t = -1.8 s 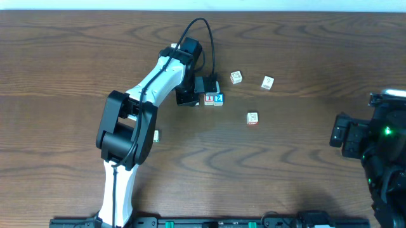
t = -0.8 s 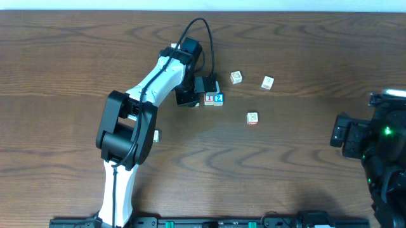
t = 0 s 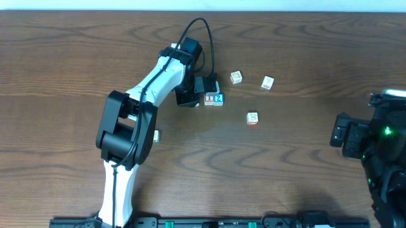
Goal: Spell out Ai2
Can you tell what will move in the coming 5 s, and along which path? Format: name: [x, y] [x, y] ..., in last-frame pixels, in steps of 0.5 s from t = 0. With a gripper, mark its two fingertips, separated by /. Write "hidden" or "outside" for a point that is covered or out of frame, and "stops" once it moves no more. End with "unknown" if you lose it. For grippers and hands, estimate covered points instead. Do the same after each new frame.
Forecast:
robot's left gripper: [192, 96]/[193, 106] [191, 95]/[193, 108] [187, 96]/[190, 109] [182, 99]/[184, 106] [183, 102]/[183, 103] [187, 103]/[188, 104] [189, 100]/[189, 100] [191, 98]/[191, 99] stops

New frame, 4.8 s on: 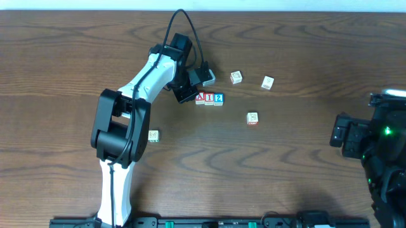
robot's left gripper: [193, 97]/[193, 98] [187, 96]/[187, 97] [167, 59]/[172, 67] [149, 52]/[166, 75] [136, 58]/[162, 89] [135, 63]/[165, 91] [106, 60]/[144, 83] [41, 92]/[94, 98] [64, 138]/[106, 134] [84, 145]/[118, 138] [92, 143]/[123, 137]
robot's right gripper: [343, 115]/[395, 122] [343, 113]/[395, 120] [346, 100]/[399, 107] [345, 103]/[398, 110] [343, 109]/[395, 115] stops

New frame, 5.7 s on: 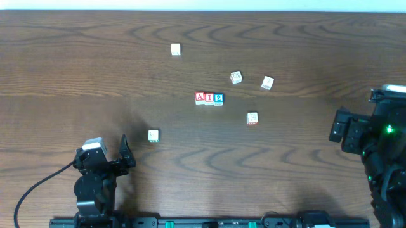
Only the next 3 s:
robot's right gripper: [342, 109]/[394, 116] [343, 109]/[395, 116] [313, 147]/[356, 148] [288, 153]/[324, 151] [280, 159]/[313, 157] stops

